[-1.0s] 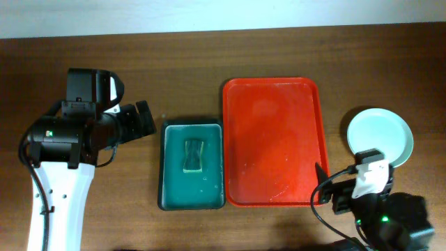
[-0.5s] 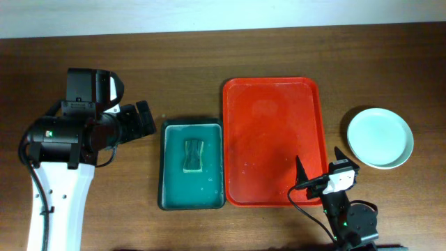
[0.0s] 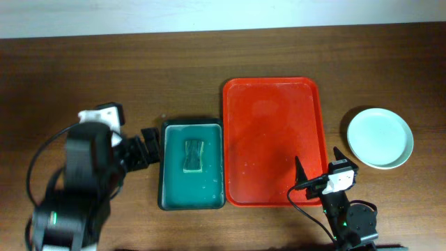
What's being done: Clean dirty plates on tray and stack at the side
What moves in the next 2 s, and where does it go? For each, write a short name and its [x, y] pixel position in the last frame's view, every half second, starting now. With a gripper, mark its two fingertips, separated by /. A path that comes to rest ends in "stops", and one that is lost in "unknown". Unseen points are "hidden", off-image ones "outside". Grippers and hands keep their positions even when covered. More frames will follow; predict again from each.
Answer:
robot's left gripper: [119, 140]/[158, 130] [115, 156]/[149, 153] [121, 161]/[153, 157] stops

